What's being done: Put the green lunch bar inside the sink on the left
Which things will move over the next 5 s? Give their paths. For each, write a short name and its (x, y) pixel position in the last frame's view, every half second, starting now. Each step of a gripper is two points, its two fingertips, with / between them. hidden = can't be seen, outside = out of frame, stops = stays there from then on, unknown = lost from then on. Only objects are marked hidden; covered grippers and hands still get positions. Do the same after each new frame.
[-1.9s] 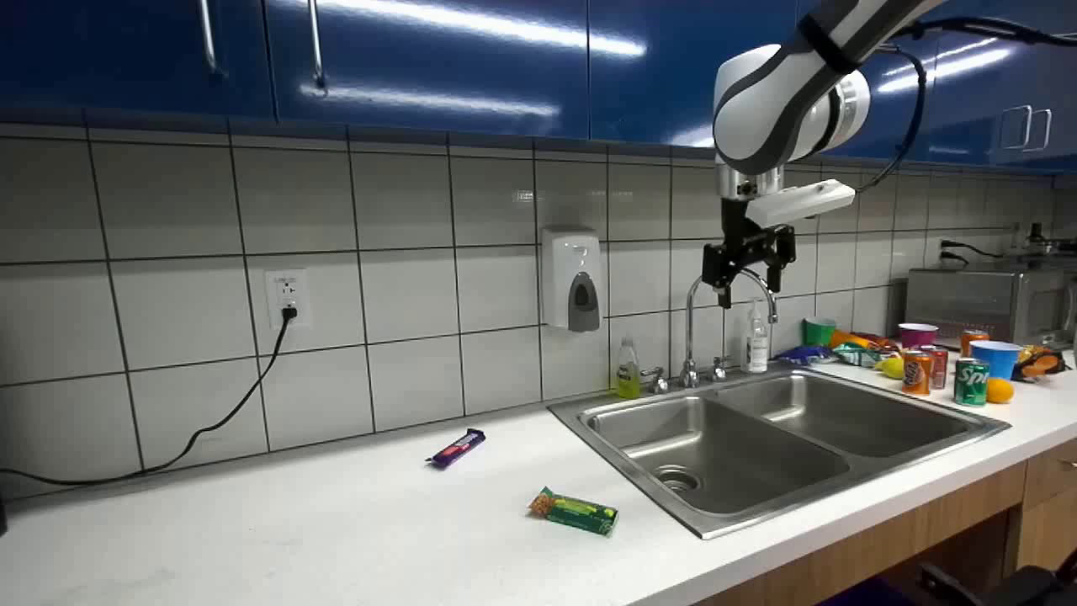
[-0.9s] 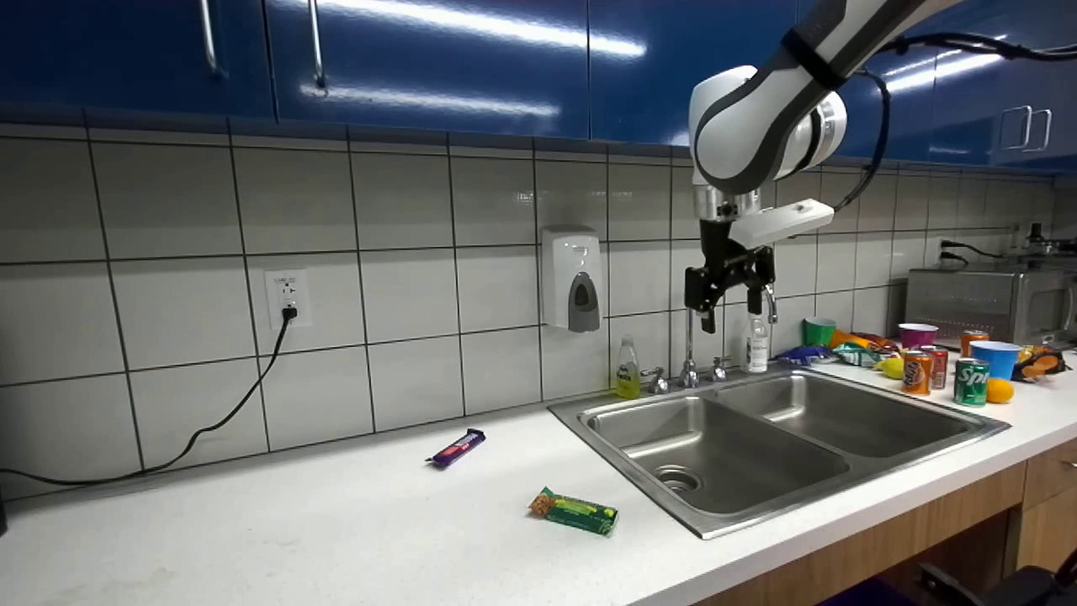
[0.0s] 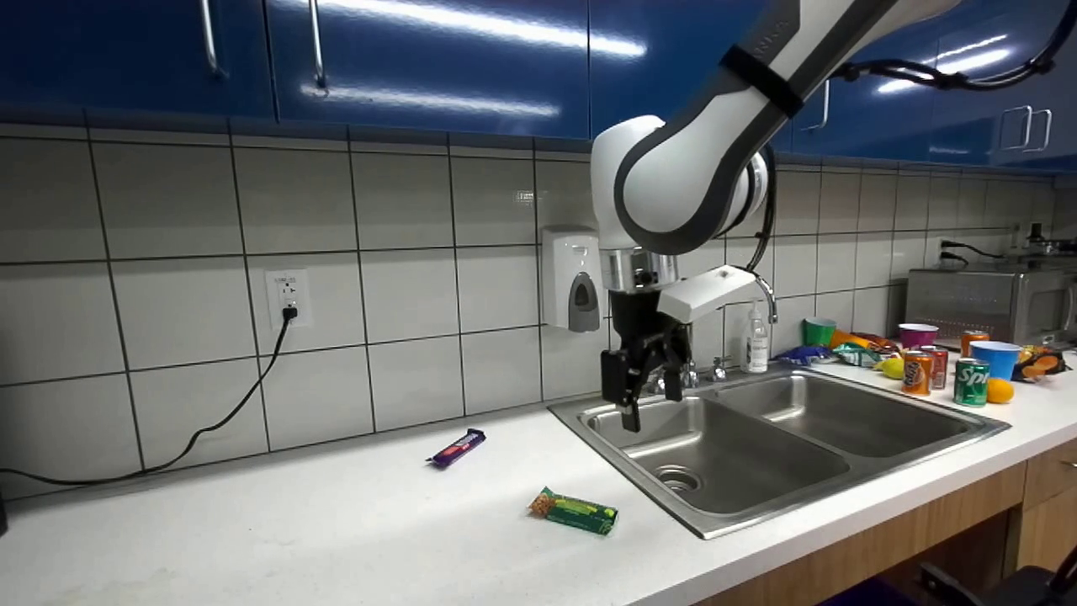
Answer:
green snack bar: (574, 512) (574, 512) (574, 512) (574, 512) (574, 512) (574, 512) (574, 512) (574, 512) (573, 509) (571, 507) (576, 488)
gripper: (670, 398)/(635, 427) (614, 456)/(577, 491) (593, 465)/(557, 497) (592, 469)/(558, 499) (591, 474)/(558, 505) (591, 478)/(562, 509) (594, 487)/(566, 519) (594, 497)/(567, 530) (594, 507)/(573, 532) (587, 511)/(574, 525) (578, 492)/(564, 505)

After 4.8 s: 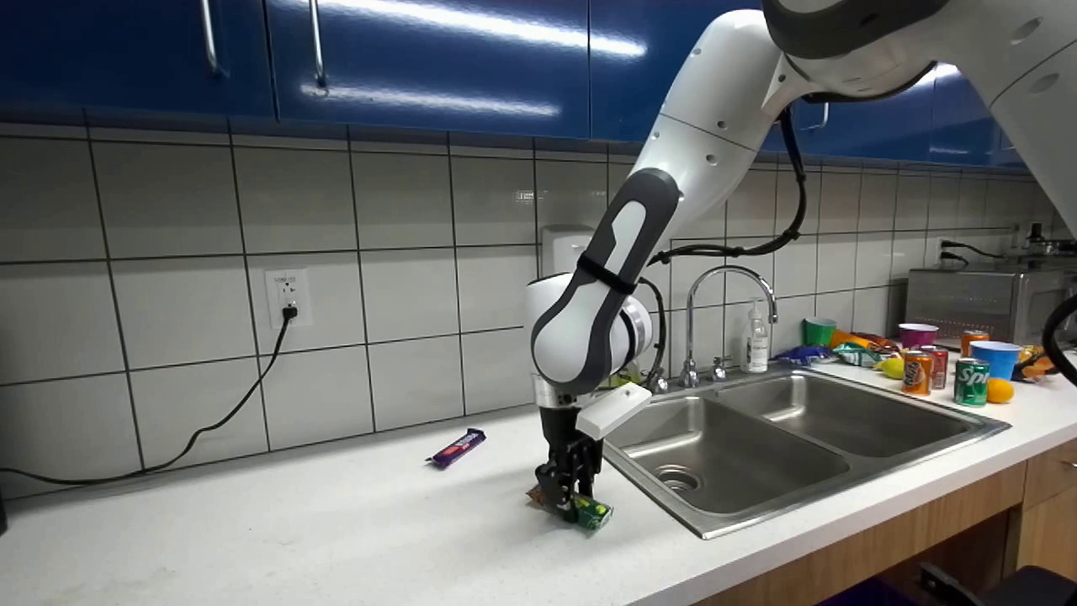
green snack bar: (570, 505) (584, 463) (597, 420) (620, 388) (662, 375) (704, 363) (717, 378) (728, 394) (729, 399) stops
gripper: (585, 505)/(572, 519) (566, 462)/(551, 474) (582, 417)/(565, 427) (632, 384)/(614, 392) (680, 365)/(662, 371) (712, 363)/(693, 368) (732, 376)/(713, 381) (737, 396)/(717, 401) stops

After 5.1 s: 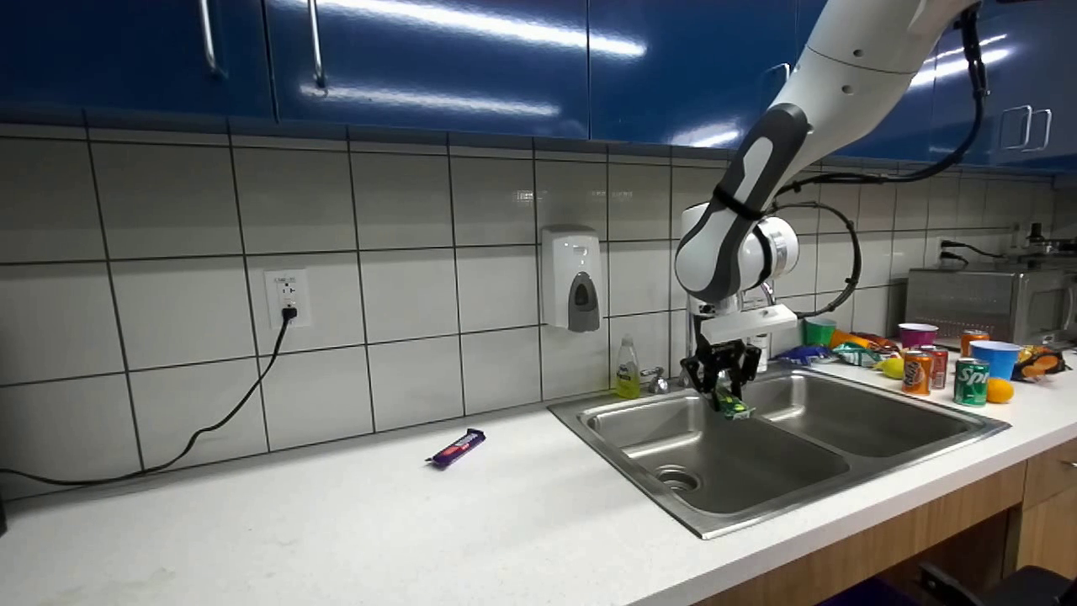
green snack bar: (729, 404) (705, 428) (709, 440) (715, 454) (718, 472) (718, 486) (716, 493) stops
gripper: (735, 404)/(716, 409) (713, 428)/(694, 433) (714, 439)/(695, 443) (725, 455)/(705, 460) (729, 475)/(709, 479) (732, 489)/(711, 493) (733, 505)/(713, 508) (729, 510)/(709, 513) (736, 495)/(697, 501) (729, 459)/(685, 467) (738, 430)/(694, 441)

